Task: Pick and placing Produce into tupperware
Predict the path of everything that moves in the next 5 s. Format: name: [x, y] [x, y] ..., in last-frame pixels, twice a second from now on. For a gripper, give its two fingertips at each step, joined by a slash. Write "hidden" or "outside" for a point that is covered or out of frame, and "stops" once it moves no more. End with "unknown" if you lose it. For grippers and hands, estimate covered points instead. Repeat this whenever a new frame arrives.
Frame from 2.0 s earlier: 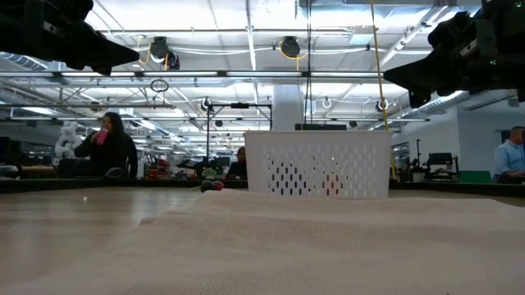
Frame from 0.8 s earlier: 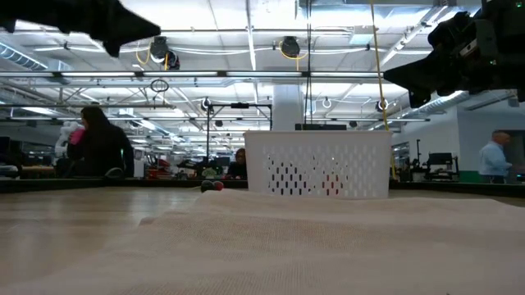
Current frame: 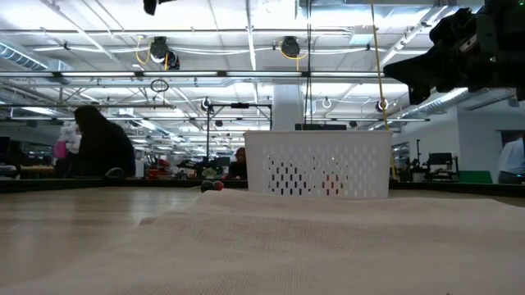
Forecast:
robot's left gripper: outside outside [221, 29]/[221, 28] [224, 58]/[224, 57] [222, 77]/[222, 76] [219, 81]/[219, 80] [220, 77]/[220, 76] [220, 80]/[219, 73] [221, 81]/[219, 70] [221, 99]/[220, 90] [205, 146]/[208, 142]

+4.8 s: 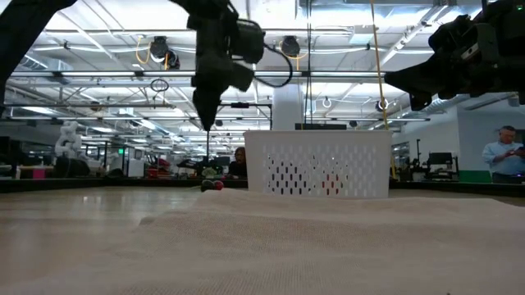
robot's left gripper: [209, 132]/[211, 126] [206, 154]/[210, 150] [215, 158]/[209, 154] [215, 168]/[212, 166] [208, 185]/[206, 184] [213, 185]/[212, 186] [213, 185]/[212, 186] [211, 185]/[213, 186] [206, 194]/[207, 196] [214, 193]/[215, 195] [212, 193]/[214, 195]

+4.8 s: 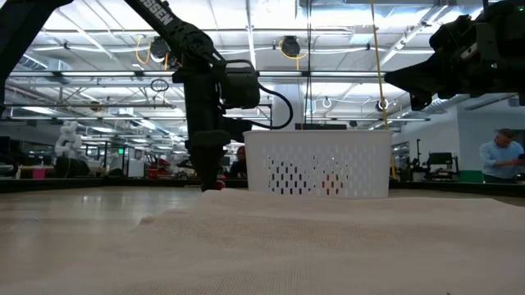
dark cherry: [207, 186] [207, 186] [210, 176] [218, 151] [226, 126] [231, 99] [228, 83] [226, 81] [230, 85] [239, 90] [248, 95]
robot's left gripper: [212, 193]/[214, 195] [211, 193]/[213, 195] [210, 194]/[211, 195] [207, 185]/[207, 186] [224, 144]/[225, 144] [233, 104]/[234, 102] [232, 86]/[233, 83] [227, 88]/[228, 85] [228, 88]/[229, 85] [240, 83]/[241, 80] [251, 101]/[252, 97]

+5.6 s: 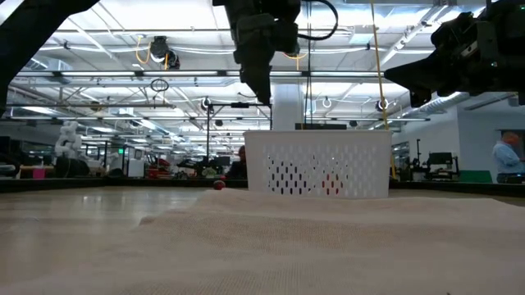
dark cherry: [263, 97] [291, 97] hidden hidden [285, 184] [277, 185] [270, 186] stops
large red fruit: [331, 184] [331, 184] [331, 184] [331, 184] [331, 184] [331, 184] [331, 184] [331, 184] [331, 184] [307, 184] [296, 184]
robot's left gripper: [267, 103]/[268, 99] [296, 102]/[294, 97] [319, 142]/[315, 140] [322, 136]/[316, 133] [312, 147]/[304, 146] [308, 166]/[300, 167] [308, 171]/[300, 172] [322, 169]/[315, 171] [322, 173]/[318, 174] [320, 178]/[318, 180] [318, 178]/[319, 179]

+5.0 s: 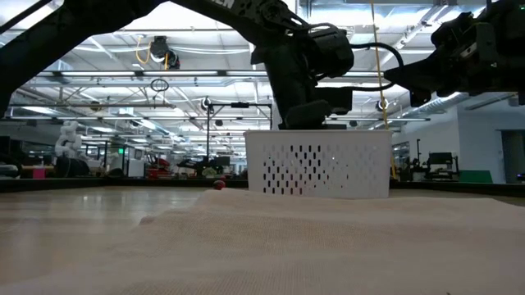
robot's left gripper: [318, 178]/[319, 179] [317, 178]/[319, 179] [314, 179]/[315, 180] [314, 179]/[314, 180] [316, 179]/[315, 180] [317, 153]/[317, 153] [312, 150]/[312, 150] [303, 106]/[303, 106] [284, 54]/[284, 54] [249, 20]/[249, 20] [238, 24]/[238, 24]

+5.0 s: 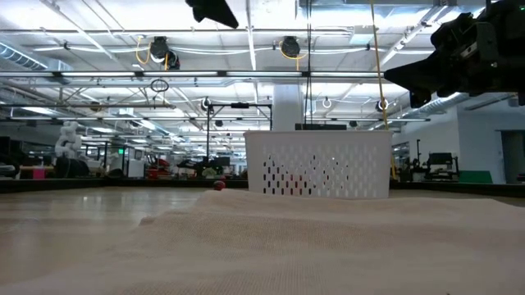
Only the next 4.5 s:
robot's left gripper: [238, 24]/[238, 24] [200, 7]/[200, 7] [177, 24]/[177, 24] [150, 32]/[150, 32] [142, 48]/[142, 48] [141, 55]/[141, 55] stops
robot's right gripper: [385, 79]/[385, 79] [389, 67]/[389, 67] [395, 55]/[395, 55] [401, 49]/[401, 49] [400, 60]/[400, 60] stops

